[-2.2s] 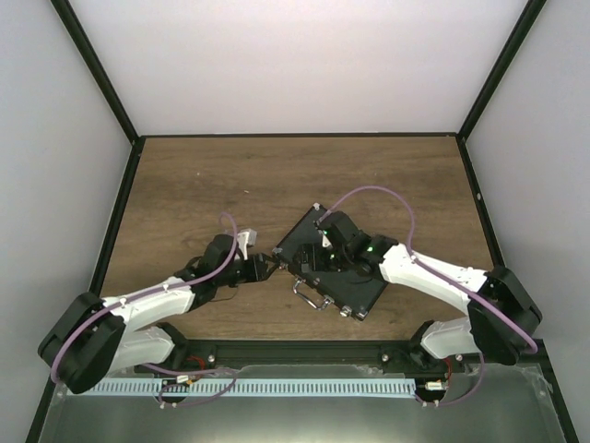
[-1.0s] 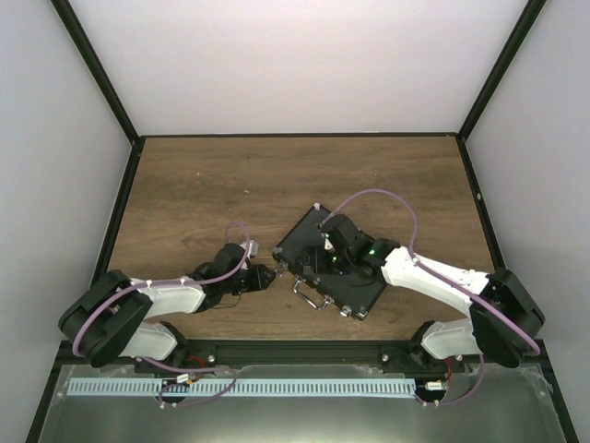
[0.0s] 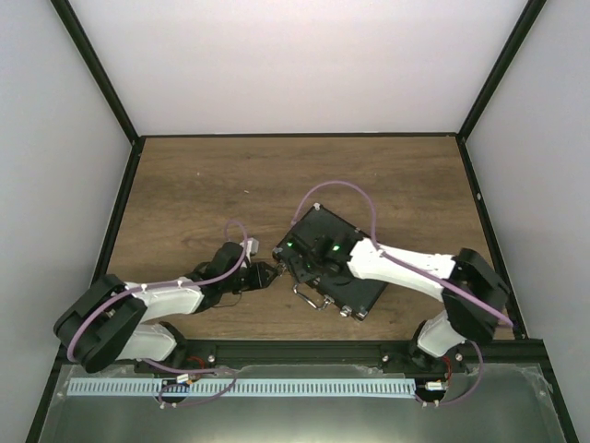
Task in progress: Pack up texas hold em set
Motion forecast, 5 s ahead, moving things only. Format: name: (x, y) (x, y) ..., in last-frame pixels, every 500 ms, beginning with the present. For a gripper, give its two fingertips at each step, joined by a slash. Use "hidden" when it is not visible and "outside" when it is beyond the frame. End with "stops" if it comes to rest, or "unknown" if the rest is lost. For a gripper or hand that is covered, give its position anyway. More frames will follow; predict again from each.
black poker case: (337, 261) (337, 261) (337, 261) (336, 260) (336, 259) (334, 261) (333, 261) (335, 256) (339, 242) (341, 230) (341, 230)
robot's left gripper: (270, 273)/(278, 272) (272, 274)/(278, 273) (276, 272)/(281, 271) (279, 270)/(282, 270) (281, 268)/(283, 268) (263, 258)/(271, 257) (273, 261)/(287, 257) (281, 268)/(296, 263) (290, 255)/(303, 251) (285, 211)/(300, 207) (282, 234)/(299, 232)
robot's right gripper: (292, 268)/(312, 259) (295, 270)/(310, 260) (295, 270)/(310, 261) (291, 267)/(306, 259) (289, 264)/(304, 257) (282, 268)/(300, 259) (306, 256)/(336, 249) (311, 262)/(340, 258) (312, 263)/(341, 259) (316, 264)/(345, 261) (318, 260)/(344, 256)

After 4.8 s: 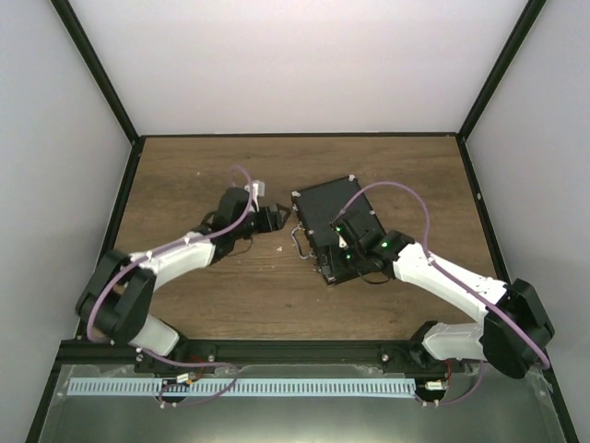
robot's left gripper: (272, 214)/(290, 211) (304, 256)/(319, 254) (309, 265)/(322, 263) (308, 269)/(317, 268) (302, 277)/(311, 275) (299, 275)/(309, 274) (309, 279)/(316, 278) (314, 279)/(319, 278) (312, 274)/(317, 274) (314, 275)/(316, 275) (318, 273)/(320, 273)
robot's right gripper: (318, 261)/(345, 257) (319, 260)/(341, 257) (323, 257)/(343, 255) (325, 258)/(345, 257) (322, 260)/(342, 258) (323, 262)/(343, 260) (323, 262)/(343, 260) (317, 262)/(335, 259) stops

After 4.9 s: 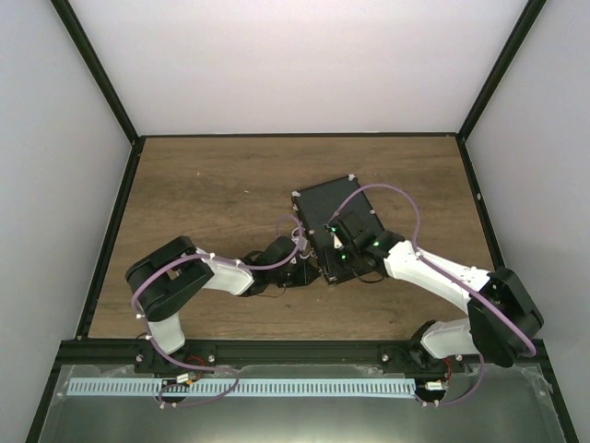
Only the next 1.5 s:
robot's left gripper: (316, 274)/(318, 274) (320, 271)/(322, 271) (294, 249)/(310, 252) (224, 192)/(253, 189)
robot's right gripper: (318, 263)/(334, 260) (317, 262)/(333, 260) (321, 259)/(344, 256) (335, 201)/(366, 202)

